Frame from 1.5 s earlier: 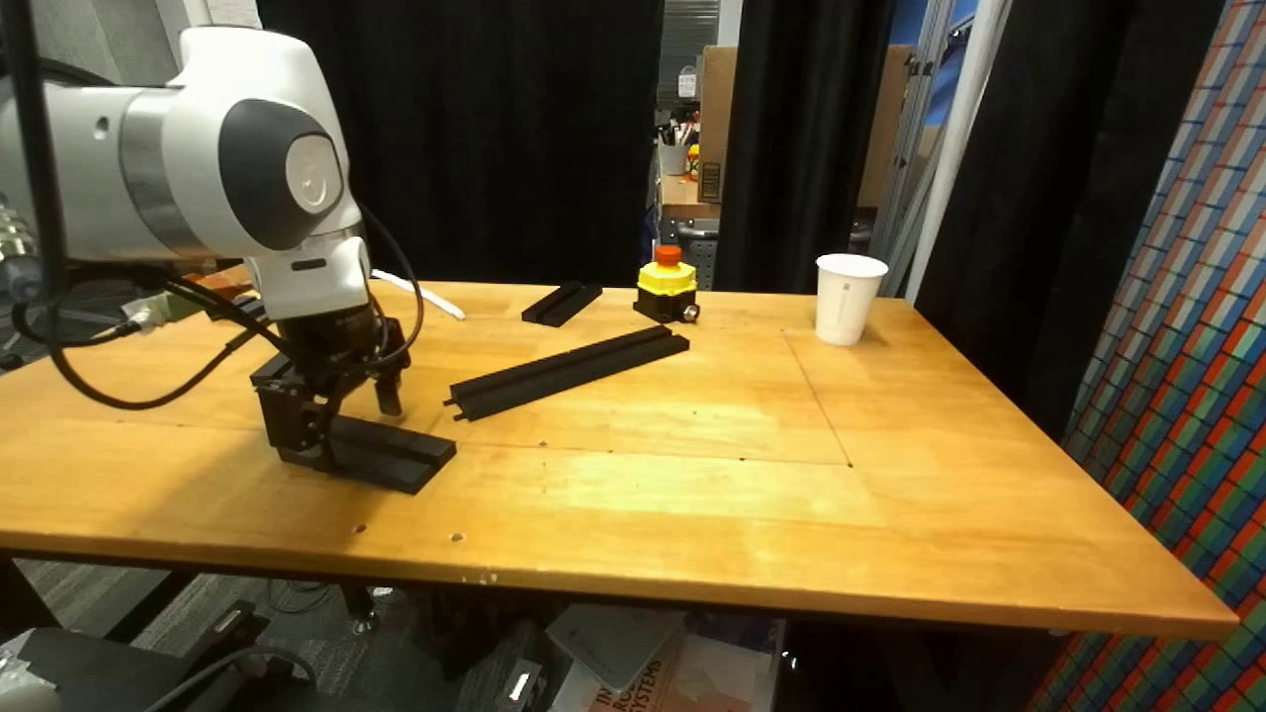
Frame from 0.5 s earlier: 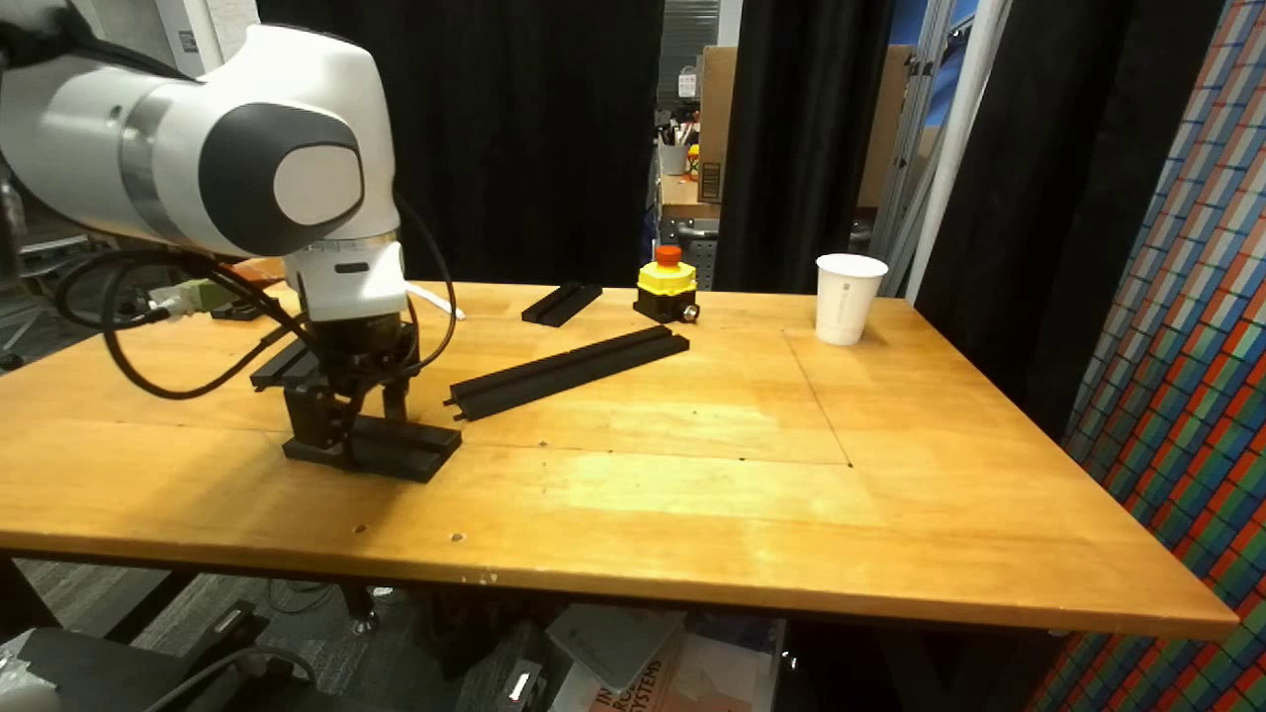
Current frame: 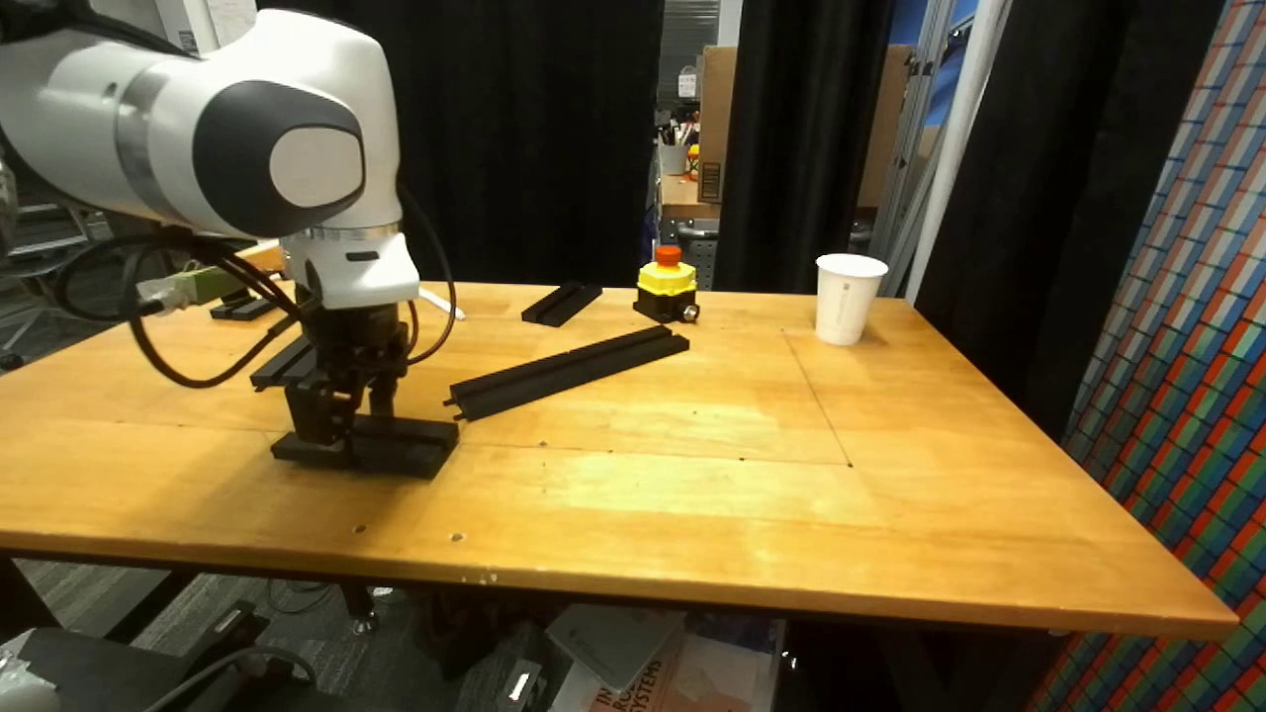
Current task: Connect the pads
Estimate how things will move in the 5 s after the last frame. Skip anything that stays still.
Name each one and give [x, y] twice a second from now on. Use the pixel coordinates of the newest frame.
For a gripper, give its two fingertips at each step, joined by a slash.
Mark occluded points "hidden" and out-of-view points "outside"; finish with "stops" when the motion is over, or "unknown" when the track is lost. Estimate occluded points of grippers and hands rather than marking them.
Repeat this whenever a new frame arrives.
black track piece: [366, 445] [363, 434] [359, 423] [356, 414] [356, 416] [338, 413] [305, 414] [303, 416] [310, 417] [340, 419] [398, 419]
gripper: [346, 464]/[382, 425] [342, 445]/[356, 408] [353, 435]/[346, 400] [366, 432]/[350, 398] [371, 437]/[353, 403] [350, 431]/[332, 398] [307, 432]/[292, 399] [304, 437]/[297, 404] [314, 435]/[307, 404] [344, 438]/[337, 406] [405, 441]/[391, 409]

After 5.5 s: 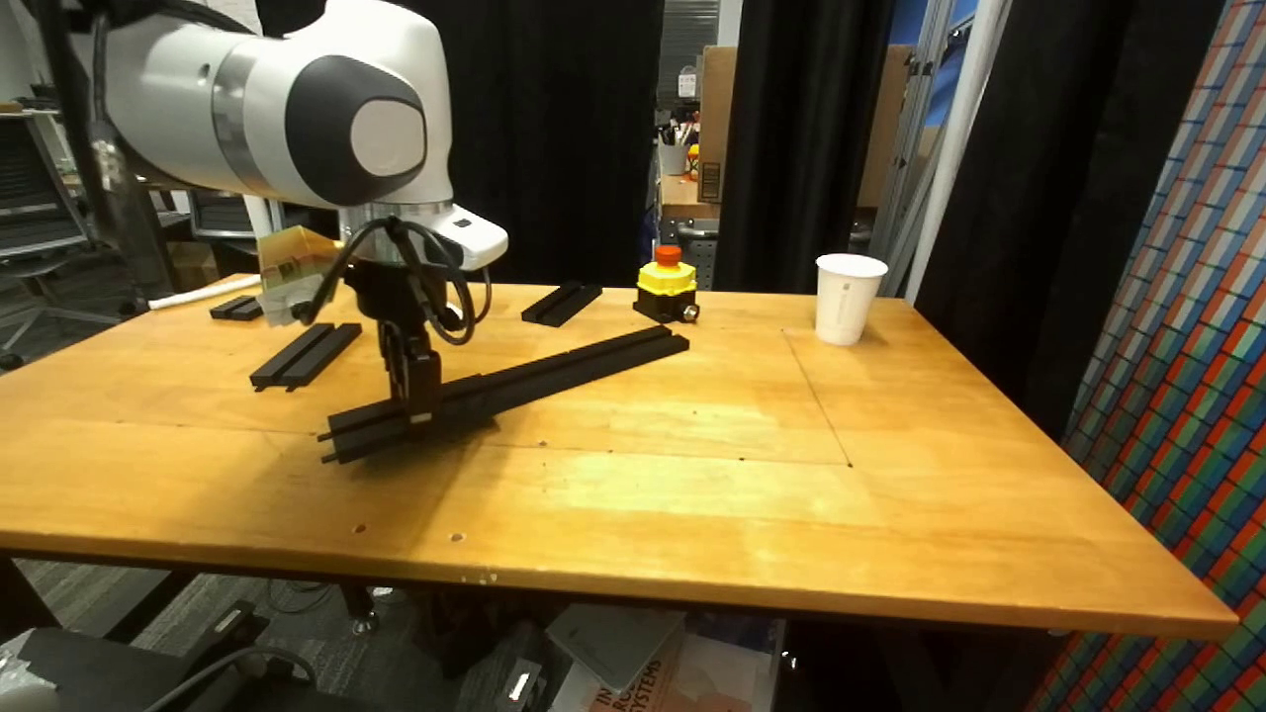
black track piece: [411, 417] [400, 410] [382, 413] [350, 413] [346, 413] [341, 410] stops
gripper: [422, 437]/[405, 405] [412, 428]/[394, 396] [394, 434]/[377, 399] [357, 433]/[340, 398] [355, 435]/[341, 400] [347, 430]/[337, 397] [337, 431]/[330, 399] [330, 430]/[323, 402] [335, 431]/[329, 402] stops

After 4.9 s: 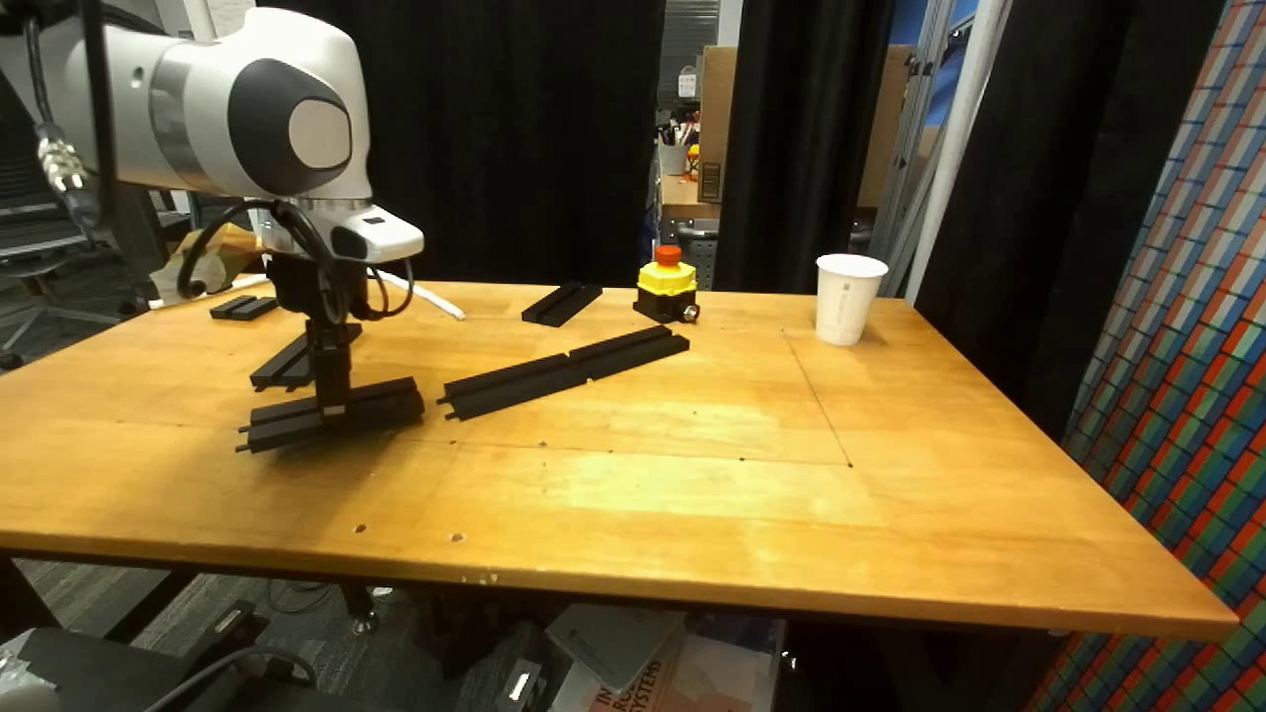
black track piece: [334, 413] [337, 415] [342, 417] [360, 416] [387, 415] [404, 414] [415, 411] [428, 409] [442, 408] [449, 406] [431, 400]
black track piece: [516, 386] [516, 386] [516, 386] [516, 386] [529, 384] [542, 381] [550, 379] [558, 376] [566, 372] stops
black track piece: [629, 352] [629, 352] [629, 352] [629, 352] [639, 350] [648, 349] [654, 347] [660, 345] [668, 341] stops
gripper: [339, 431]/[334, 403] [339, 433]/[337, 404] [344, 435]/[343, 406] [356, 433]/[354, 403] [390, 434]/[385, 404] [413, 434]/[403, 403] [420, 431]/[404, 400] [434, 429]/[417, 398] [452, 427]/[432, 396] [457, 423]/[436, 392] [440, 417]/[419, 387]

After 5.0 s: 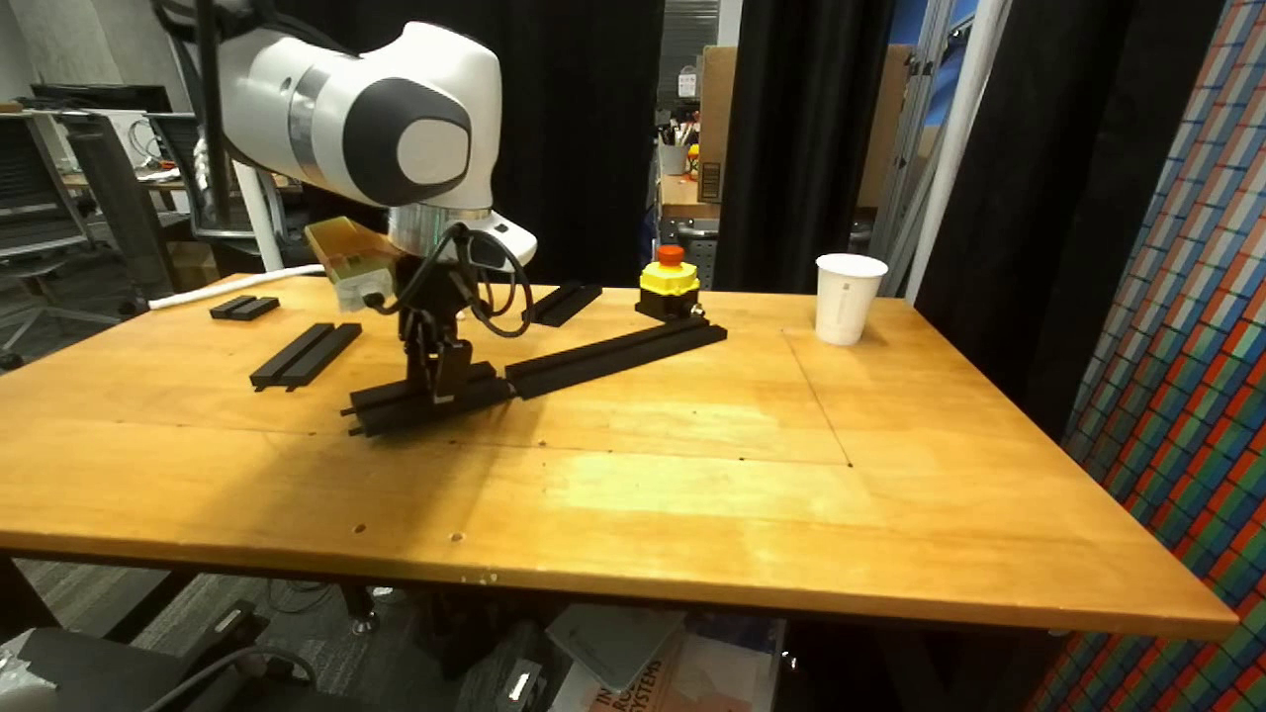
black track piece: [431, 400] [411, 394] [399, 395] [389, 397] [399, 398] [427, 398] [436, 396] [444, 395] [449, 395] stops
gripper: [440, 417]/[419, 387] [419, 413]/[401, 383] [401, 415]/[392, 386] [384, 414]/[377, 386] [395, 414]/[387, 387] [431, 414]/[422, 387] [457, 413]/[444, 386] stops

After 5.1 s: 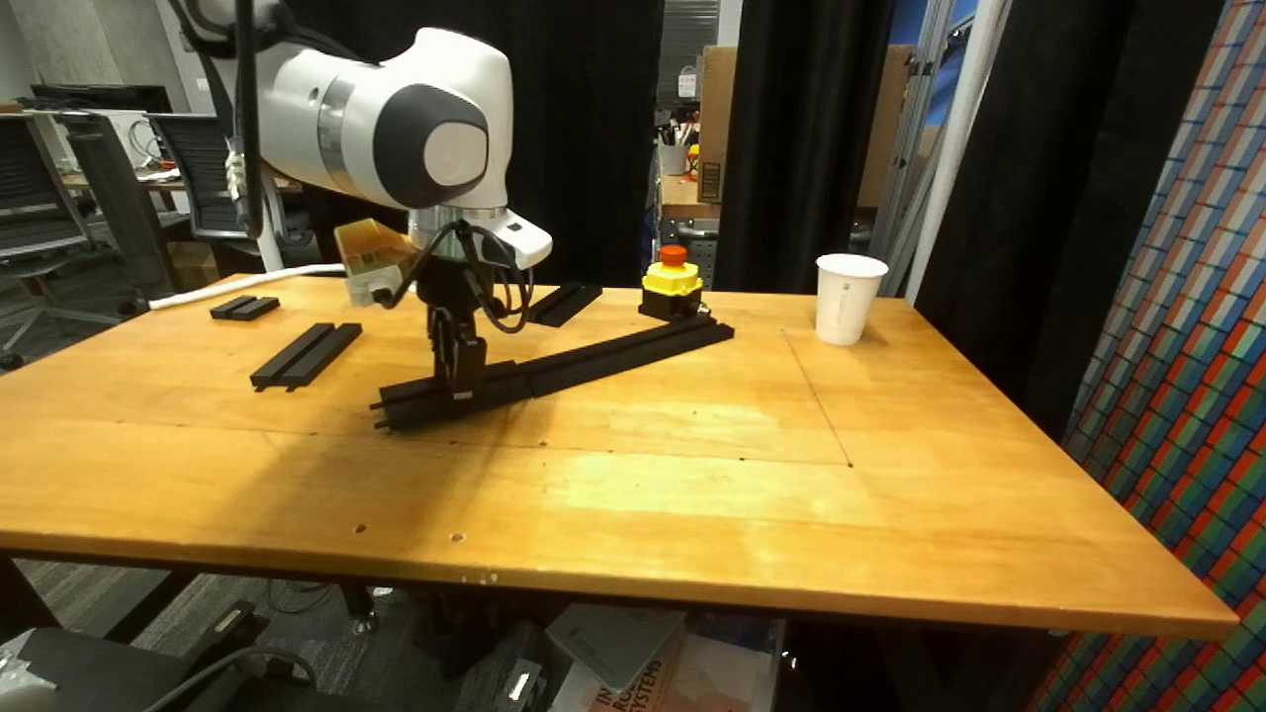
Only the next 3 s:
black track piece: [457, 396] [479, 395] [491, 394] stops
black track piece: [582, 368] [602, 364] stops
black track piece: [680, 338] [698, 337] stops
gripper: [461, 413]/[446, 384] [492, 414]/[475, 384] [495, 413]/[477, 381] [490, 418]/[469, 377] [501, 387]/[481, 350] [519, 295]/[496, 273] [533, 204]/[470, 193]

